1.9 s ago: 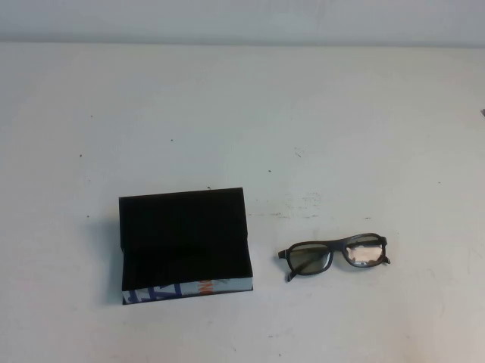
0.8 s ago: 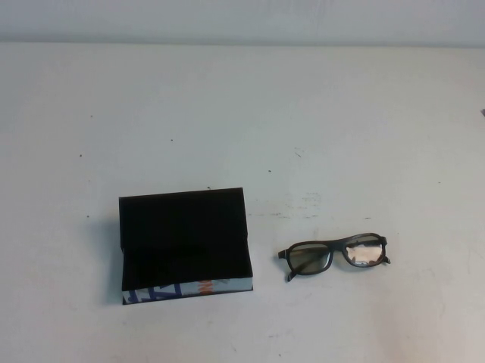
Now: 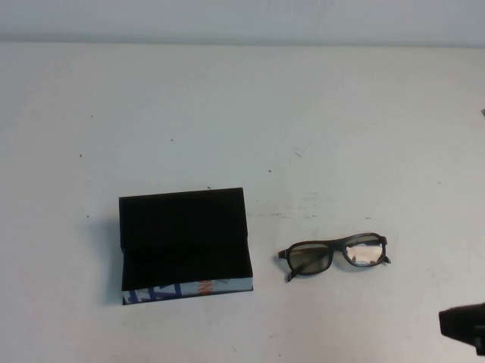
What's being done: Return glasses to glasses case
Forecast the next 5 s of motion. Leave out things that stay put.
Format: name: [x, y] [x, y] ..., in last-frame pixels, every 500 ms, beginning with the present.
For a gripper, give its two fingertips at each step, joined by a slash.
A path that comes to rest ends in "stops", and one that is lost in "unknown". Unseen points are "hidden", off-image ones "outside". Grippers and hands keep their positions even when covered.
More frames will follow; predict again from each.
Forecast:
black-framed glasses: [334, 256] [334, 256] [334, 256] [334, 256] [335, 258] [336, 260] [337, 262] [338, 265] [345, 268] [303, 237] [219, 249]
robot's right gripper: [453, 324]/[453, 324] [379, 282]/[380, 281] [349, 276]/[343, 244] [339, 272]/[331, 242] [339, 272]/[332, 245] [342, 273]/[334, 247] [341, 271]/[335, 249] [341, 274]/[335, 254] [346, 273]/[344, 269] [324, 233]/[323, 232] [212, 255]/[212, 254]

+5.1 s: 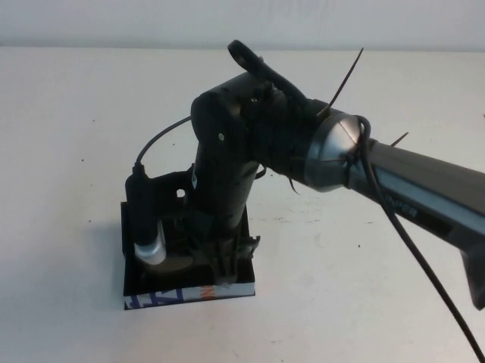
black-framed glasses: [200, 254] [195, 257] [192, 262] [191, 269] [190, 272] [189, 274] [189, 274] [189, 272] [188, 270] stops
robot's left gripper: outside outside outside outside outside outside outside outside outside [10, 303]/[10, 303] [140, 310]/[140, 310]
robot's right gripper: [200, 253]/[200, 252] [188, 259]/[187, 258] [184, 267]/[184, 265] [186, 271]/[185, 270] [187, 276]/[187, 274] [189, 273]/[187, 259] [188, 248]/[186, 233] [229, 181]/[229, 181] [226, 167]/[226, 167] [224, 176]/[224, 176] [225, 173]/[225, 173]

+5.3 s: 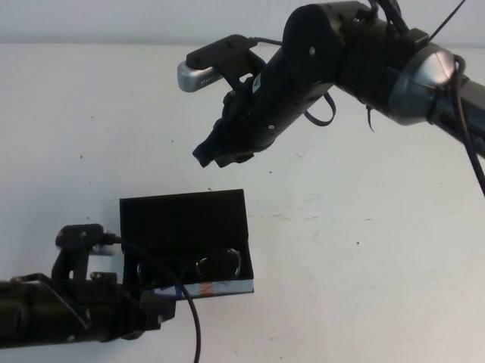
black glasses case: [186, 246] [187, 247] [187, 249] [187, 252] [185, 261] [183, 265] stops
robot's left gripper: [177, 306]/[177, 306] [181, 300]/[181, 300] [180, 296]/[180, 296] [180, 297]/[180, 297] [181, 296]/[181, 296] [185, 295]/[185, 295] [176, 262]/[176, 263] outside outside outside outside
robot's right gripper: [221, 157]/[221, 157] [202, 161]/[202, 161] [199, 185]/[199, 185] [189, 189]/[189, 189] [189, 243]/[189, 243] [202, 259]/[202, 259] [203, 234]/[203, 234] [276, 169]/[276, 169] [451, 300]/[451, 300] [476, 296]/[476, 296] [457, 330]/[457, 330]

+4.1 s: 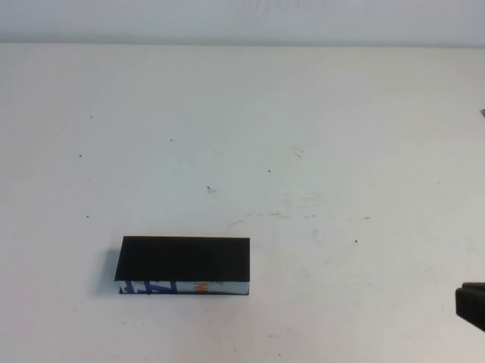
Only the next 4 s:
robot's right gripper: [466, 298]/[466, 298] [467, 308]/[467, 308] [464, 325]/[464, 325] outside outside stops

